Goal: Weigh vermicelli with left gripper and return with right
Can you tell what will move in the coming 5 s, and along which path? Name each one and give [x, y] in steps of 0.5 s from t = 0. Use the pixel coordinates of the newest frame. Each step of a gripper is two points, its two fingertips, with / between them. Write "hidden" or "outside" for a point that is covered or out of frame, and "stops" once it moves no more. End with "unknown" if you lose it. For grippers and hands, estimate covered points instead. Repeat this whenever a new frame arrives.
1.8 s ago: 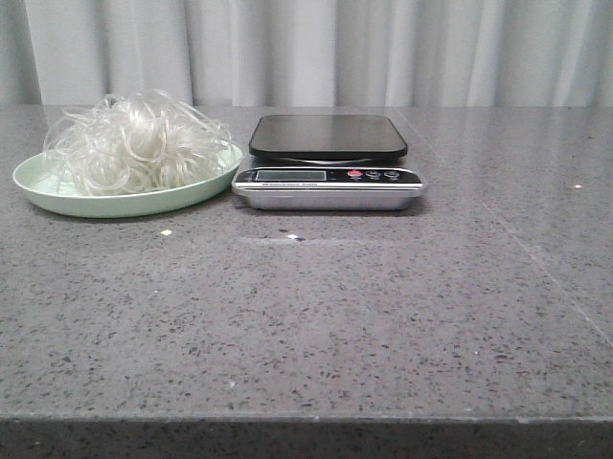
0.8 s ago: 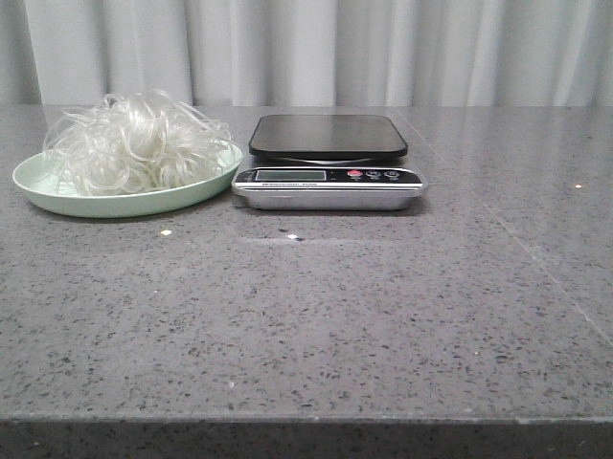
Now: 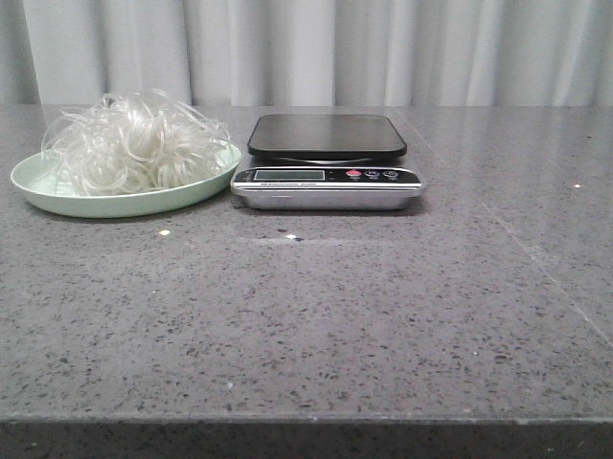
white vermicelli bundle: [139, 146] [139, 146] [140, 149] [141, 152] [181, 102] [264, 77] [328, 107] stops
left gripper: outside outside outside [93, 134]/[168, 134] [143, 78]/[193, 77] [233, 46]/[265, 45] [288, 57]/[340, 50] [282, 33]/[352, 17] outside outside outside

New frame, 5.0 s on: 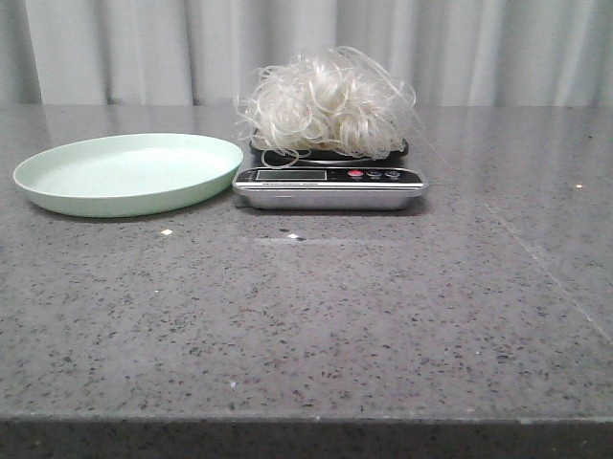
white vermicelli bundle: [329, 105] [329, 105] [329, 105] [329, 105] [329, 105] [293, 51] [216, 46] [132, 113] [131, 146] stops
right gripper: outside outside outside outside [279, 39]/[357, 42] outside outside [123, 49]/[186, 57] [216, 20]/[301, 33] outside outside

